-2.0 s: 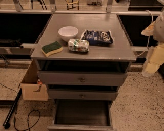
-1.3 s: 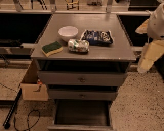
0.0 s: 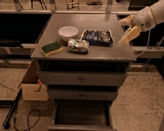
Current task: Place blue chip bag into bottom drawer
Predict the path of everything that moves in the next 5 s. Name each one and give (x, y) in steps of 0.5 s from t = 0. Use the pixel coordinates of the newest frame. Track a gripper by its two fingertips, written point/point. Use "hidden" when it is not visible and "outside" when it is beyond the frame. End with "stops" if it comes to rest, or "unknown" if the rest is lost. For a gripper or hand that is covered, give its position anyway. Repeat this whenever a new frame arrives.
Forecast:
robot gripper: (120, 44)/(119, 22) (117, 43)/(118, 21) (114, 42)/(118, 20) (112, 40)/(118, 19) (113, 37)/(120, 18) (113, 35)/(121, 18) (112, 35)/(120, 19) (108, 38)/(118, 23) (105, 39)/(114, 24) (102, 39)/(112, 26) (102, 41)/(112, 28)

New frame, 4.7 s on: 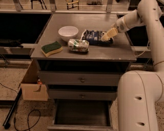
blue chip bag: (97, 37) (97, 38) (96, 37) (94, 36) (95, 37) (96, 37) (97, 36) (102, 33) (109, 31) (113, 32) (117, 31)
robot gripper: (102, 40)/(112, 26) (103, 42)/(112, 29) (103, 41)/(110, 31) (103, 39)/(107, 33) (105, 37)/(106, 36) (105, 37)/(106, 35) (107, 34)/(108, 32) (112, 28)/(113, 26) (120, 25)/(120, 23) (125, 24)/(126, 22) (129, 23)/(130, 21)

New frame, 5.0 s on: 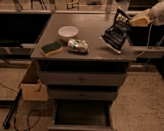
blue chip bag: (117, 31) (123, 38) (122, 42) (122, 46) (119, 58) (116, 74) (114, 81) (110, 87) (105, 96) (101, 103) (100, 105)
robot gripper: (129, 23)/(130, 21) (136, 29)/(138, 26) (138, 35)/(139, 32) (137, 40)/(138, 36) (134, 53)/(135, 50) (130, 71)/(131, 68) (126, 79)/(128, 77) (122, 85)/(124, 83) (116, 95)/(117, 93) (111, 101)/(112, 99) (109, 103)/(110, 101)

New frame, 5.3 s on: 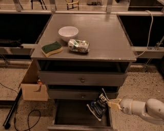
blue chip bag: (99, 105) (97, 106) (95, 110) (94, 110) (94, 111) (93, 111) (91, 112) (90, 113) (89, 114) (88, 115) (87, 117)
robot gripper: (107, 103)/(108, 101) (104, 104)/(105, 102) (102, 107)/(103, 105) (101, 107)/(102, 106) (100, 107)/(101, 106) (98, 108)/(99, 106) (97, 109)/(98, 108) (96, 110)/(97, 109) (95, 112)/(96, 110) (93, 113)/(94, 111) (91, 115)/(93, 113)

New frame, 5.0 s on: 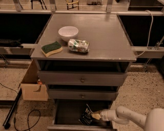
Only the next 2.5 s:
robot gripper: (91, 115)/(93, 113) (91, 117)/(92, 116) (89, 118)/(90, 117) (89, 118)/(90, 117) (88, 121)/(92, 115) (87, 124)/(94, 113)

